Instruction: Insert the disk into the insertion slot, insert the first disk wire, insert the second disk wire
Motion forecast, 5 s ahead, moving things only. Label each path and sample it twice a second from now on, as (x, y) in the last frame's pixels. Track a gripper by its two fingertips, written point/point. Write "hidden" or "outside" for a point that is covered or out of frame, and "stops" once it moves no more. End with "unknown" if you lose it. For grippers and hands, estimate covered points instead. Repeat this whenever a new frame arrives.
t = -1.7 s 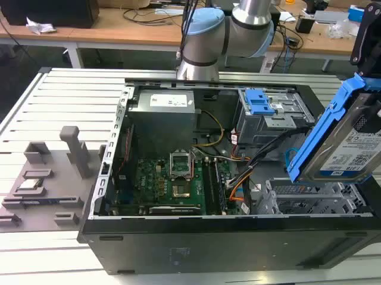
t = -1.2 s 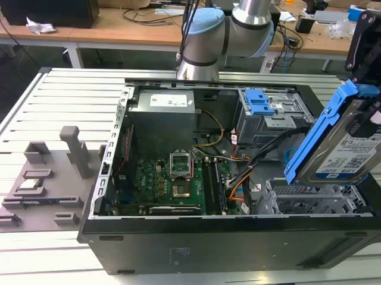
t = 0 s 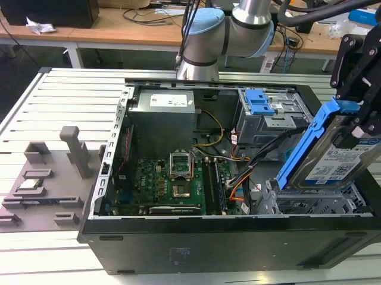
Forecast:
hard disk in blue caddy: (340, 148) (336, 151) (331, 156) (326, 163) (321, 169) (309, 185) (295, 203) stops
black two-finger gripper: (343, 145)/(341, 137) (339, 148)/(336, 141) (333, 154)/(331, 146) (326, 161)/(324, 153) (321, 167)/(319, 160) (319, 172)/(313, 158) (318, 173)/(309, 154) (313, 167)/(309, 159) (316, 165)/(314, 161) (323, 166)/(321, 161) (326, 160)/(324, 156)

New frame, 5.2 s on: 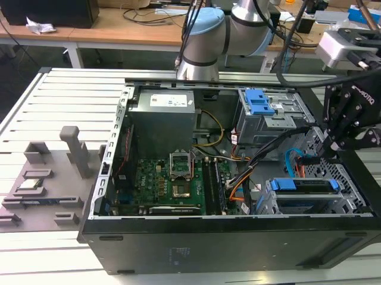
red and orange power cable with black connector: (304, 166) (304, 166) (304, 166) (304, 166) (304, 166) (304, 166) (304, 166) (305, 168) (307, 170) (308, 171) (310, 173)
black two-finger gripper: (324, 155)/(322, 151) (318, 155)/(316, 151) (320, 158)/(314, 147) (319, 161)/(312, 149) (315, 165)/(308, 155) (313, 165)/(308, 158) (311, 165)/(309, 161) (313, 170)/(311, 165) (315, 174)/(313, 170) (317, 179)/(315, 174) (319, 182)/(317, 178)

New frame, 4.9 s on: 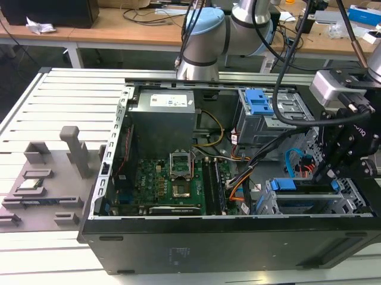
black two-finger gripper: (319, 182)/(317, 178) (319, 183)/(316, 178) (318, 183)/(316, 179) (320, 179)/(318, 174) (324, 172)/(321, 167) (327, 165)/(325, 160) (329, 163)/(325, 156) (330, 165)/(323, 154) (327, 164)/(319, 153) (316, 165)/(309, 153) (306, 165)/(301, 155)

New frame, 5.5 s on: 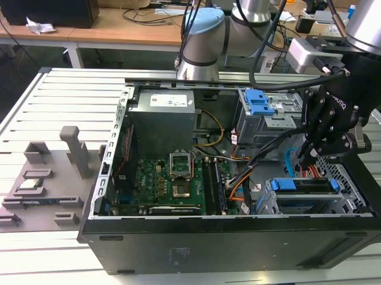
blue SATA data cable: (292, 159) (294, 162) (295, 164) stops
black two-finger gripper: (304, 163)/(302, 158) (306, 173)/(303, 167) (307, 178)/(304, 173) (307, 179)/(305, 174) (307, 180)/(305, 175) (307, 180)/(305, 175) (307, 181)/(305, 175) (306, 182)/(304, 177) (308, 179)/(305, 173) (312, 171)/(308, 166) (314, 166)/(311, 160)

